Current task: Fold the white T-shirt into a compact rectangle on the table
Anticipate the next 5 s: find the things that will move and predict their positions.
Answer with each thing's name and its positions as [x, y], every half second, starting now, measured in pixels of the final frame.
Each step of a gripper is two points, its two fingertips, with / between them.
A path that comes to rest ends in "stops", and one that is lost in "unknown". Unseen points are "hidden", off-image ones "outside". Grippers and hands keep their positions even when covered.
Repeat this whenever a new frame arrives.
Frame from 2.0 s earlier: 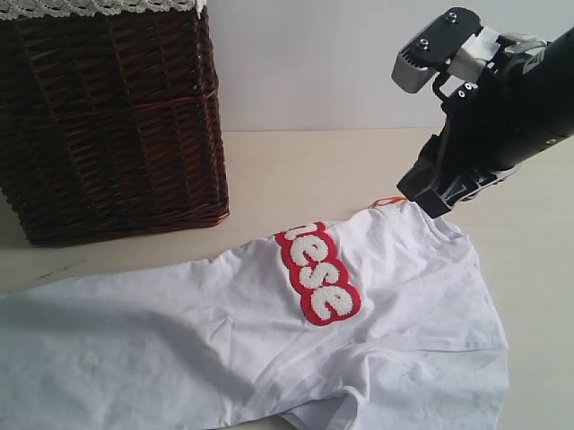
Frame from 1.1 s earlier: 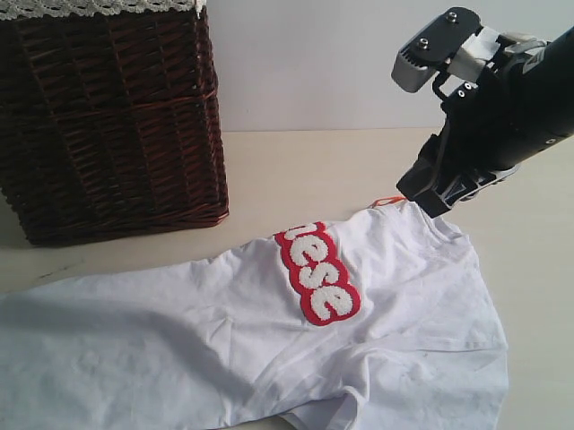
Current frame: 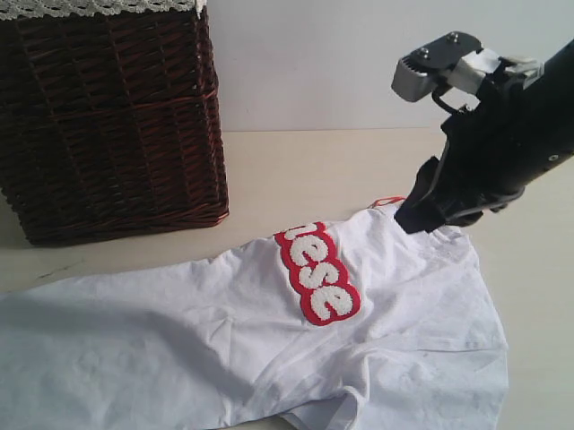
white T-shirt: [265, 341] [265, 341] [265, 341] [262, 339] [260, 337] [256, 334] [254, 333] stops
right gripper: [401, 219]/[412, 229] [418, 366]/[429, 376] outside outside outside [381, 334]/[388, 339] [373, 247]/[380, 254] [373, 260]/[402, 233] [416, 383]/[433, 349] [413, 406]/[427, 378] [408, 367]/[415, 363]

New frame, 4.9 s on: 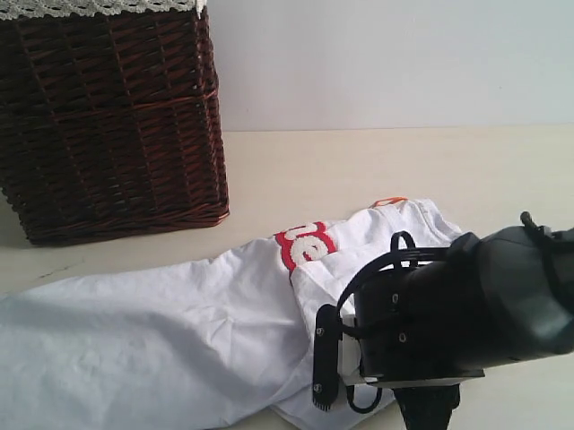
white T-shirt: [254, 332] [240, 326] [251, 334] [251, 334] [251, 334] [221, 317] [239, 327] [242, 329] [242, 329] [241, 329] [224, 324]
right gripper: [411, 381]/[418, 375] [395, 313]/[402, 313] [403, 263]/[434, 247] [407, 413]/[433, 394] [410, 406]/[421, 402] [384, 286]/[392, 286] [380, 268]/[403, 249] [382, 287]/[413, 266] [439, 371]/[468, 355] [432, 388]/[445, 386] [387, 309]/[396, 311]

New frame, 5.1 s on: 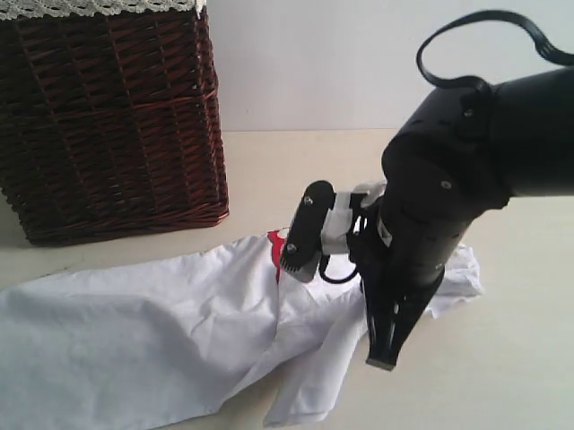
white T-shirt: [220, 322] [205, 311] [212, 316] [212, 316] [211, 316] stops
right gripper: [378, 289]/[386, 291] [378, 221]/[386, 225] [383, 249]/[396, 251] [387, 218]/[413, 215] [360, 265]/[386, 259] [355, 267]/[375, 264] [350, 270]/[364, 270] [340, 258]/[353, 259] [309, 189]/[340, 183] [357, 289]/[389, 276] [381, 340]/[407, 328]

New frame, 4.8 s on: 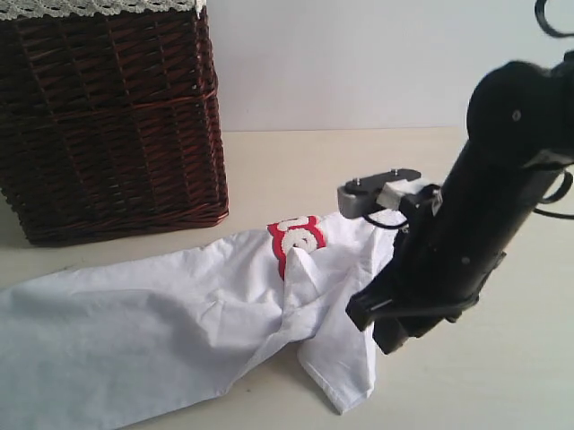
white T-shirt: [208, 315] [206, 313] [204, 309] [199, 305] stops
right gripper: [387, 348]/[418, 332] [373, 328]/[390, 323] [349, 281]/[362, 282] [330, 217]/[356, 218] [374, 269]/[396, 269] [362, 265]/[374, 265] [351, 256]/[360, 256] [365, 254]/[374, 252] [378, 252]/[388, 249] [386, 247]/[404, 246] [386, 240]/[394, 241]

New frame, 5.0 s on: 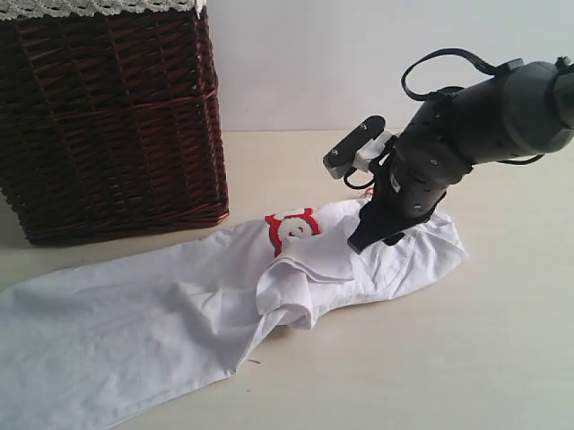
white T-shirt: [199, 305] [205, 308] [213, 311] [219, 313] stops
right gripper: [386, 240]/[394, 241] [405, 255]/[415, 255] [449, 275]/[459, 279] [477, 313]/[488, 318] [438, 277]/[463, 279] [386, 302]/[413, 299] [365, 266]/[389, 253] [331, 244]/[362, 231] [339, 309]/[368, 313] [354, 288]/[376, 288] [337, 223]/[348, 220]

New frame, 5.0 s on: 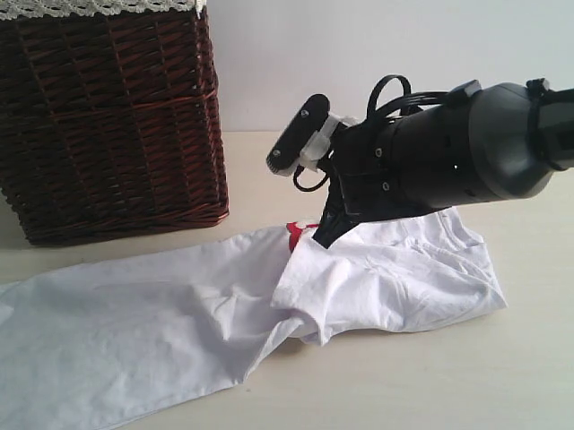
white T-shirt: [219, 313] [219, 313] [219, 313] [219, 313] [219, 313] [219, 313] [219, 313] [236, 305] [242, 304] [239, 307] [248, 303]
left gripper: outside outside outside outside outside outside [93, 413]/[82, 411] [67, 393]/[57, 391] [33, 352]/[16, 351] [22, 322]/[1, 321] [29, 331]/[16, 331]
right gripper: [337, 223]/[348, 220] [403, 270]/[424, 267] [444, 266]/[472, 265] [450, 187]/[477, 190] [451, 151]/[480, 155] [448, 181]/[479, 183] [446, 262]/[462, 263] [465, 301]/[475, 301] [475, 258]/[493, 258] [435, 240]/[459, 236] [446, 260]/[460, 258]

